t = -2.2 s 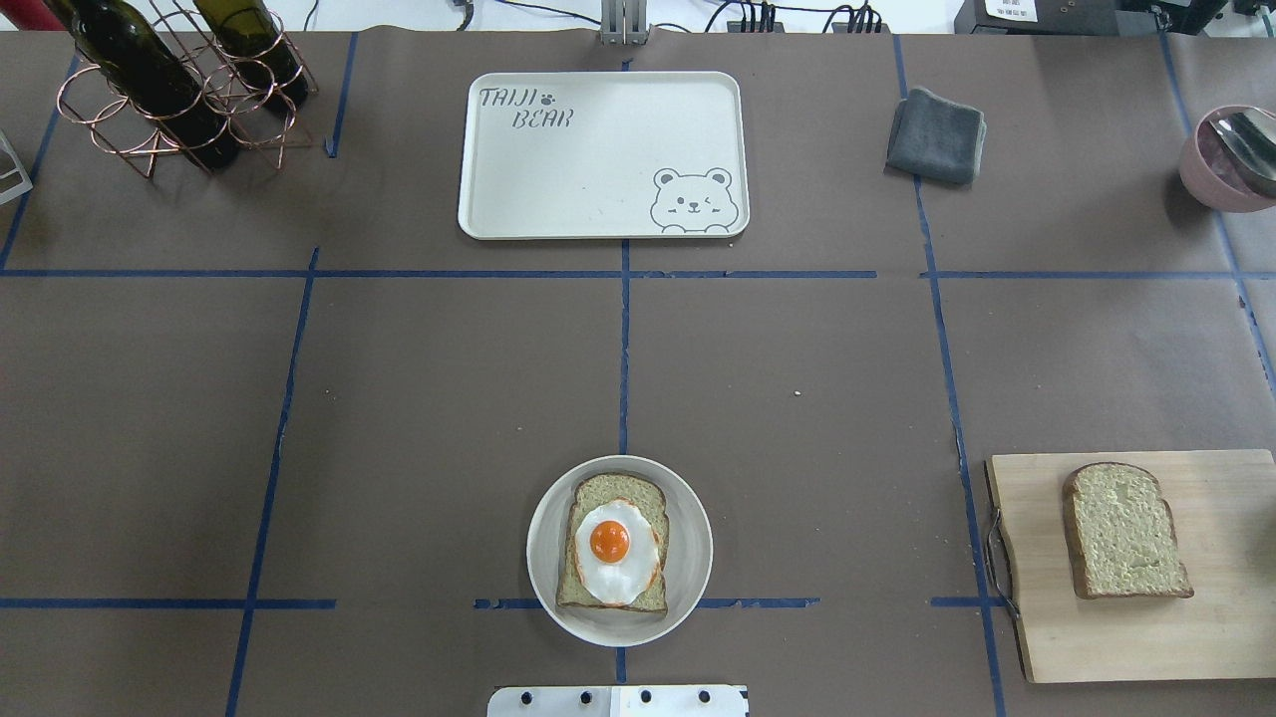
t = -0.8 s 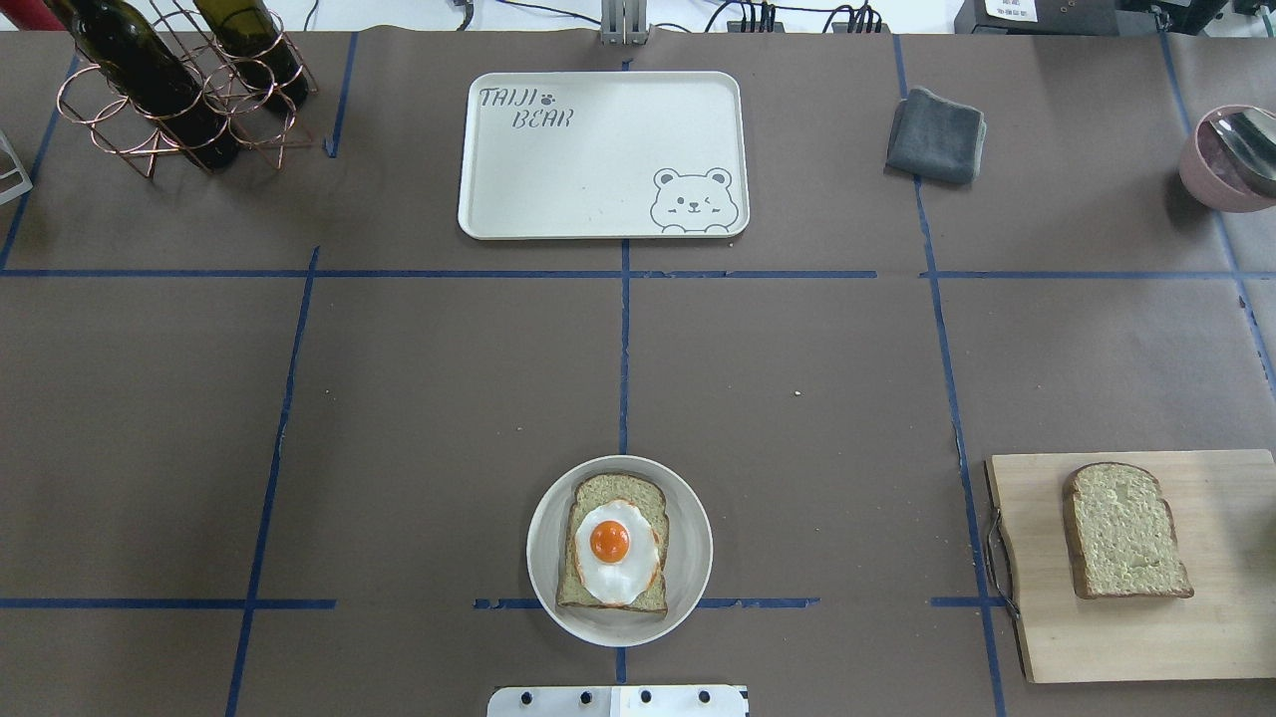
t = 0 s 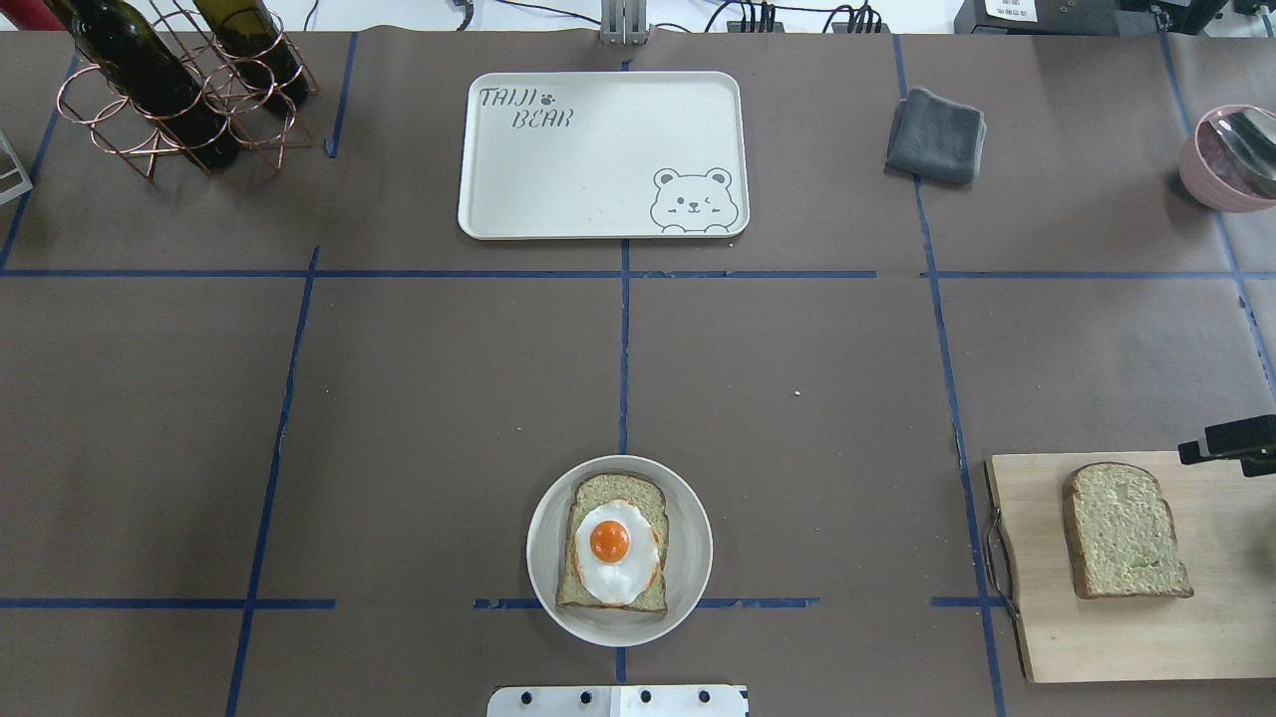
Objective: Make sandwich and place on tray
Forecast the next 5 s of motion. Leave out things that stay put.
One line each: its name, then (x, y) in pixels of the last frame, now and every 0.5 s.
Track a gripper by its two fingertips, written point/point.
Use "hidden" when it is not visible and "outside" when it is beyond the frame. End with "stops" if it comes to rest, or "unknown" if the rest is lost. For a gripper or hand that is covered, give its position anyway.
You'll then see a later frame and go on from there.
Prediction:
plain bread slice: (1126, 532) (1126, 532) (1126, 532) (1126, 532) (1126, 532) (1128, 532) (1137, 532) (1118, 529) (1027, 511) (935, 493) (754, 495)
robot's right gripper: (1182, 453)/(1241, 464) (1173, 484)/(1230, 501) (1158, 511)/(1211, 527) (1151, 523)/(1201, 536) (1146, 531)/(1193, 543) (1150, 537)/(1184, 545) (1161, 541)/(1170, 543) (1159, 540)/(1167, 541) (1141, 528)/(1146, 529) (1005, 491)/(1009, 492) (793, 499)/(798, 501)

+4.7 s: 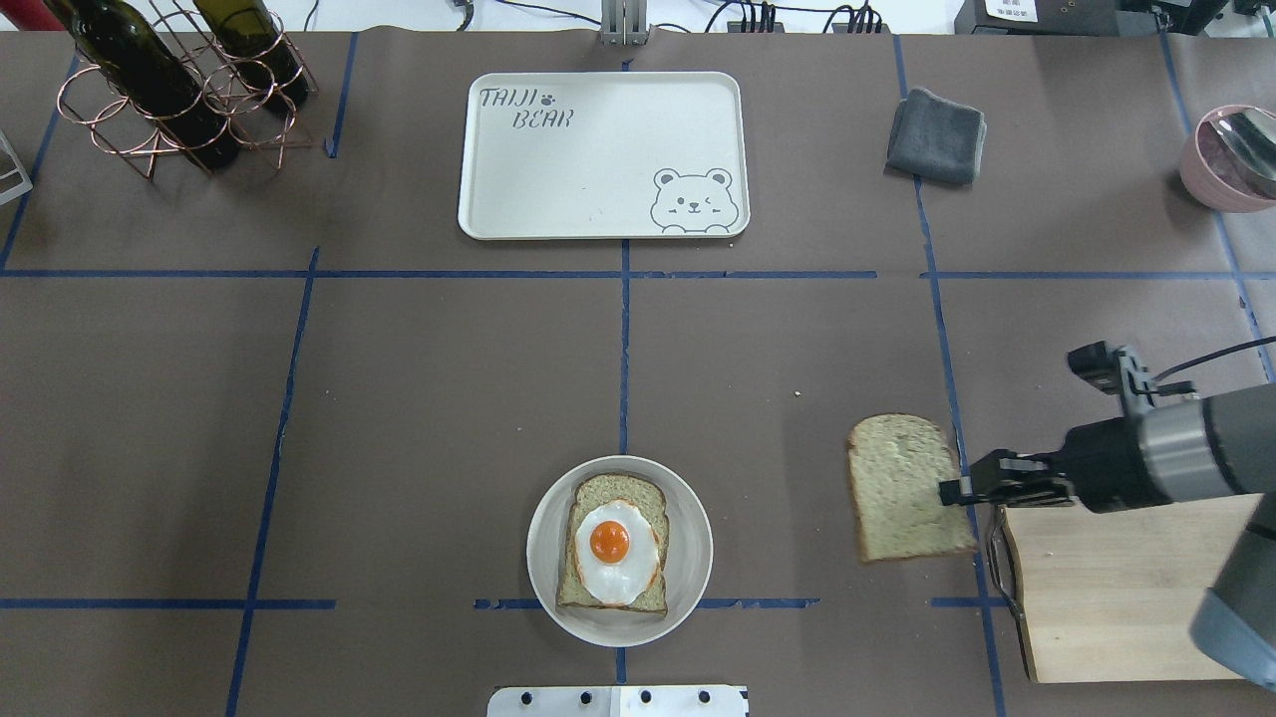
plain bread slice: (907, 488) (708, 502) (620, 533) (616, 543) (612, 549) (615, 541) stops
robot's left gripper: outside outside outside outside outside outside outside outside outside (38, 303)/(83, 318) (230, 393)/(280, 393)
robot's right gripper: (947, 491)/(951, 493) (736, 507)/(741, 509) (659, 543)/(665, 545) (649, 566)/(655, 568) (653, 560)/(659, 562) (655, 551)/(660, 553) (657, 551)/(662, 553) (643, 545)/(676, 558) (656, 509)/(721, 538) (771, 436)/(833, 472) (850, 408)/(912, 442)

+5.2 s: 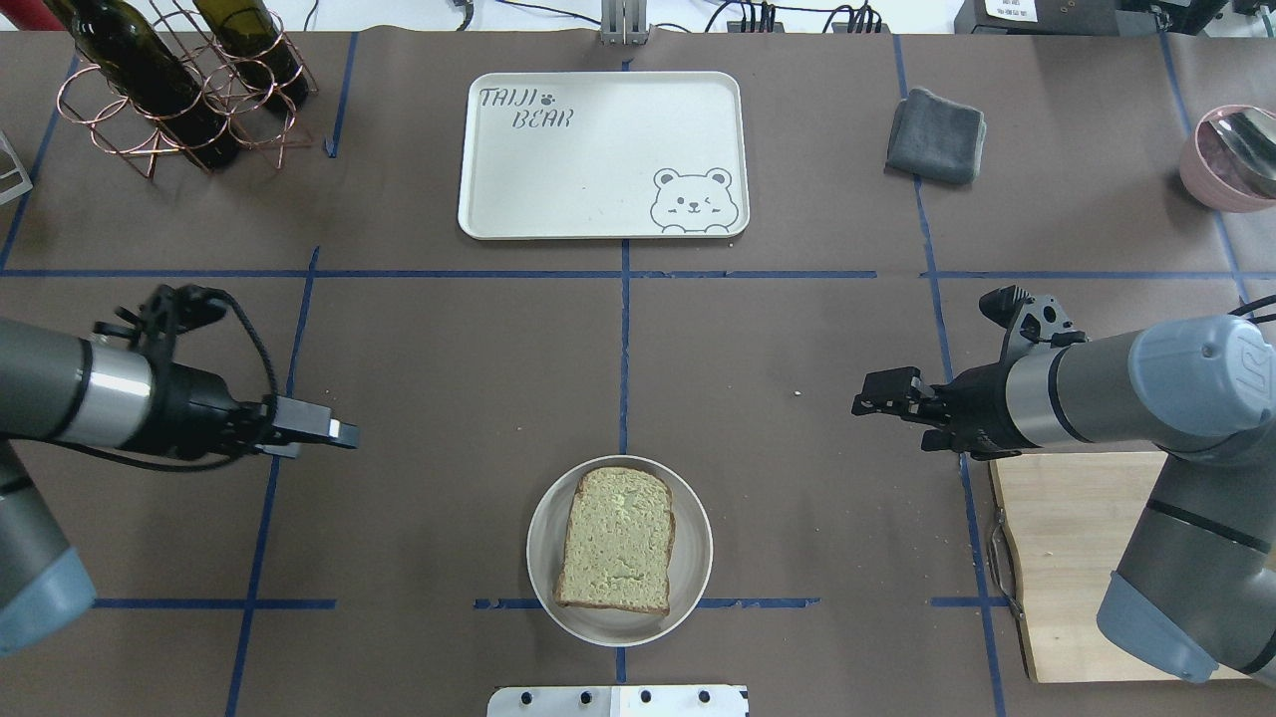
plain bread slice: (616, 540) (616, 540) (616, 540) (616, 540) (616, 540) (616, 540) (625, 538) (643, 533) (657, 479) (668, 391) (678, 257)
round white plate: (620, 550) (620, 550) (620, 550) (620, 550) (620, 550) (620, 550) (627, 549) (641, 547) (655, 492) (671, 405) (681, 270)
bread slice with fried egg: (614, 544) (614, 544) (614, 544) (614, 544) (614, 544) (614, 544) (623, 543) (641, 541) (656, 488) (670, 404) (679, 271)
robot's left gripper: (304, 444)/(357, 436) (476, 491)/(525, 482) (516, 514)/(544, 510) (521, 531)/(547, 528) (522, 544)/(547, 542) (527, 554)/(548, 552) (531, 562)/(548, 561) (554, 564)/(558, 563) (586, 560)/(590, 558) (606, 479)/(609, 476) (619, 329)/(621, 326)
robot's right gripper: (858, 406)/(921, 439) (860, 406)/(923, 437) (857, 405)/(920, 436) (857, 406)/(920, 437) (857, 408)/(919, 438) (857, 408)/(919, 438) (857, 407)/(919, 438) (856, 407)/(919, 438) (864, 405)/(927, 437) (901, 410)/(963, 443) (908, 413)/(970, 445)

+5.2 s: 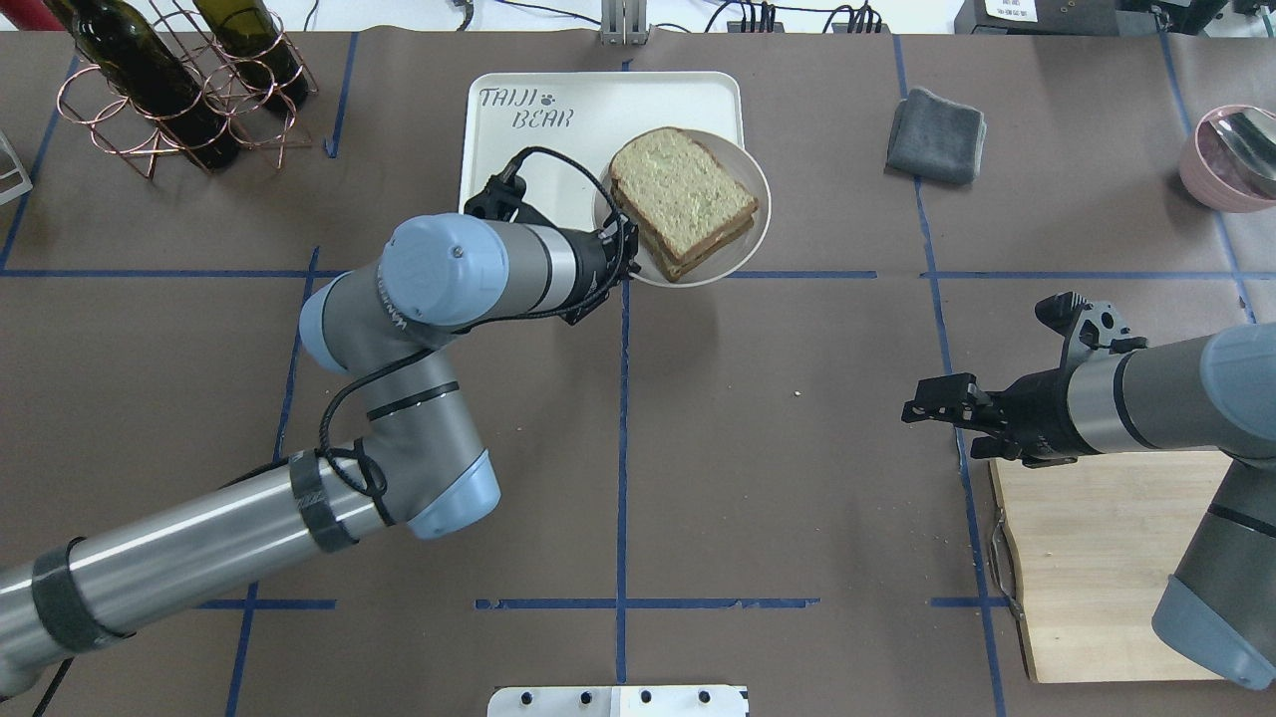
plain bread slice: (682, 195) (643, 144) (623, 132) (626, 144) stops
round white plate: (684, 207) (642, 158) (621, 146) (624, 158) stops
bread slice with fried egg: (682, 209) (643, 161) (623, 150) (626, 162) stops
robot's left gripper: (629, 270)/(632, 267) (598, 195)/(600, 192) (586, 200)/(587, 197) (589, 214)/(591, 211) (586, 218)/(592, 208) (573, 216)/(581, 205) (504, 223)/(513, 213) (332, 253)/(353, 243) (89, 239)/(118, 243) outside outside
robot's right gripper: (907, 413)/(970, 446) (903, 413)/(965, 446) (901, 412)/(963, 445) (898, 411)/(960, 443) (897, 410)/(959, 442) (897, 410)/(959, 442) (908, 402)/(970, 436) (1039, 341)/(1100, 375) (1199, 311)/(1263, 328) outside outside

